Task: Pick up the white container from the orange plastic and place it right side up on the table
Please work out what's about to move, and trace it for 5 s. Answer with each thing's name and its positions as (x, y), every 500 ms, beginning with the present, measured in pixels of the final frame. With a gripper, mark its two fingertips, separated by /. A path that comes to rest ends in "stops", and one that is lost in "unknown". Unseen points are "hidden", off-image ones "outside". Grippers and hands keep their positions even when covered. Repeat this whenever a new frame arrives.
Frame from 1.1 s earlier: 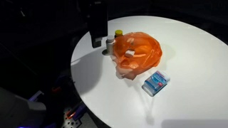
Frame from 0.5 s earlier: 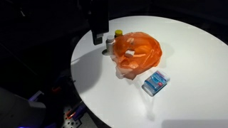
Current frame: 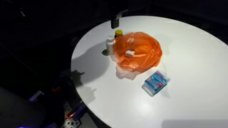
white container with blue label: (130, 60) (130, 60) (130, 60) (130, 60) (130, 60) (130, 60) (129, 60) (130, 60) (127, 57) (122, 54) (116, 47)
orange plastic bag: (137, 53) (137, 53) (137, 53) (137, 53) (137, 53) (137, 53) (137, 54) (137, 54) (137, 56) (137, 58) (137, 58)
gripper: (115, 28)/(98, 17) (139, 35)/(118, 28) (148, 42)/(126, 35) (145, 45)/(124, 40) (141, 47)/(123, 45) (138, 51)/(121, 49) (137, 55)/(122, 52) (133, 55)/(125, 54) (130, 53)/(120, 51) (128, 46)/(117, 43) (122, 37)/(110, 35)

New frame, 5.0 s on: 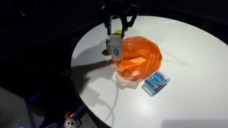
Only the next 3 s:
white container with blue label: (116, 47) (105, 41) (98, 43) (98, 48) (99, 51) stops
gripper: (122, 37)/(110, 35) (109, 31)/(97, 29) (101, 33)/(90, 32) (102, 39)/(91, 38) (104, 44)/(94, 43) (108, 42)/(90, 40) (109, 38)/(90, 36)

